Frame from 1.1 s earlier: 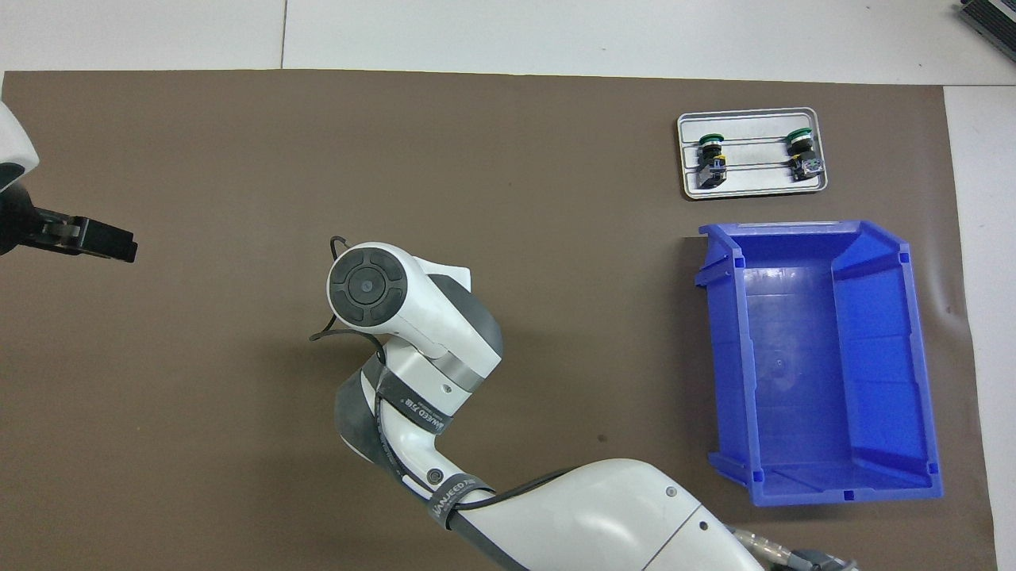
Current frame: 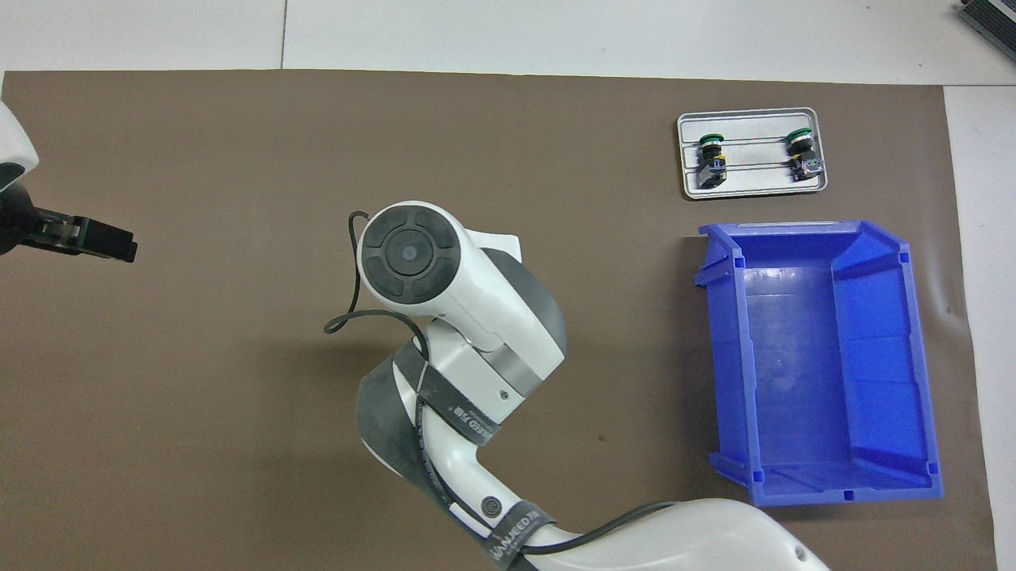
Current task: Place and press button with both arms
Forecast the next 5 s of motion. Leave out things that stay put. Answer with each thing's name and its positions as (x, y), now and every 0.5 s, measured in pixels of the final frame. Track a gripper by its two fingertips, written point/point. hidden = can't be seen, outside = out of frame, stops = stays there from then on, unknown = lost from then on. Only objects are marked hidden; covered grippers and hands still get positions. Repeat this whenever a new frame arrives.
green-capped push button: hidden hidden (798, 276) (793, 269) (787, 265) (782, 268) stops
robot's right gripper: (460, 283)/(439, 263) (600, 282)/(574, 267) (780, 278)/(748, 271) (835, 263)/(806, 263) (804, 251)/(779, 254) (798, 256)/(774, 259) (823, 247)/(770, 249) (865, 246)/(803, 239) (899, 246)/(823, 234) (898, 257)/(819, 243) (911, 259)/(830, 244)

